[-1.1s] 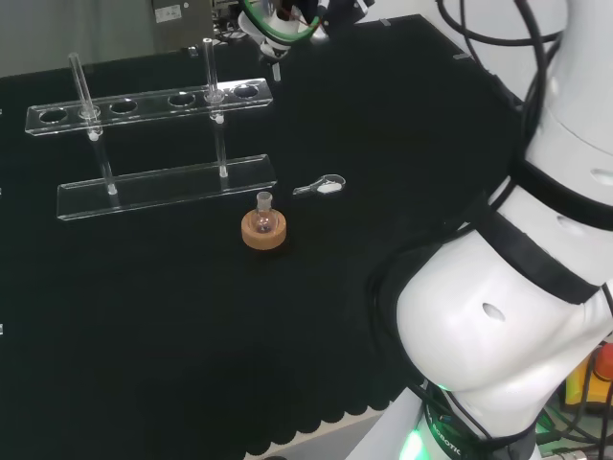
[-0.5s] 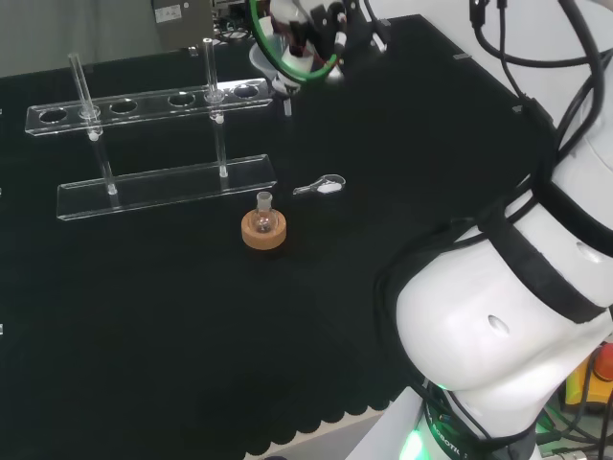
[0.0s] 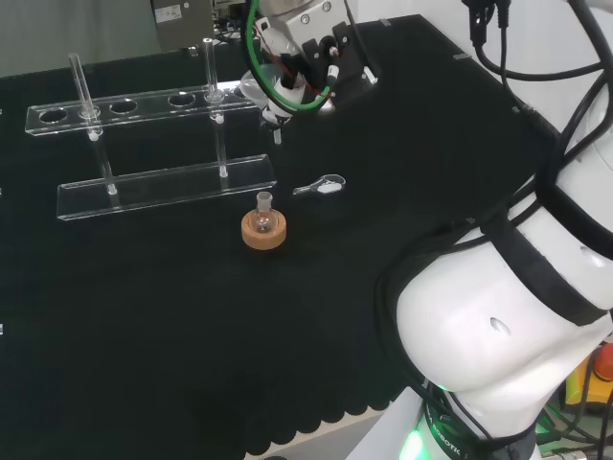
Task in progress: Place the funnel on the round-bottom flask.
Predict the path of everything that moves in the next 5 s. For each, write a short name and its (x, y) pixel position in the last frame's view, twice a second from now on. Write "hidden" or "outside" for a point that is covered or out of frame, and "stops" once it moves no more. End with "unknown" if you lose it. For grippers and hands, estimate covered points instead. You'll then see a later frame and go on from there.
translucent plastic funnel: (268, 102) (261, 128) (256, 145) (253, 152) (252, 155) (253, 157) (255, 160) (256, 160) (256, 162) (254, 164) (252, 165)
robot's hand: (282, 101) (273, 128) (268, 143) (263, 149) (262, 155) (265, 155) (266, 160) (267, 160) (266, 162) (264, 164) (261, 164)

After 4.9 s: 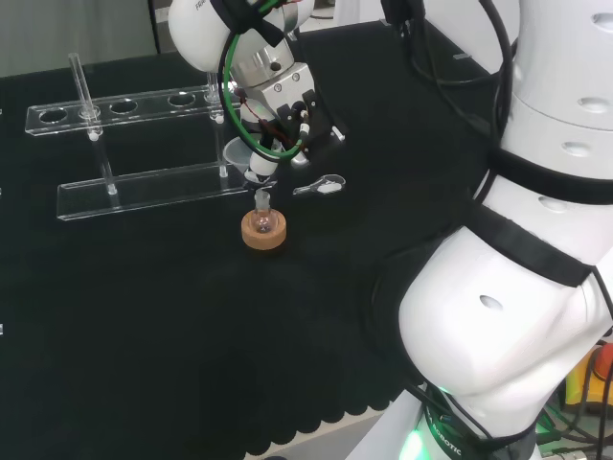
translucent plastic funnel: (252, 165) (252, 168) (254, 169) (257, 170) (260, 169) (256, 169) (257, 171) (256, 173) (257, 178) (264, 182) (267, 183)
robot's hand: (262, 164) (261, 167) (264, 167) (268, 170) (271, 171) (265, 170) (267, 172) (260, 168) (256, 169) (253, 161) (250, 155)

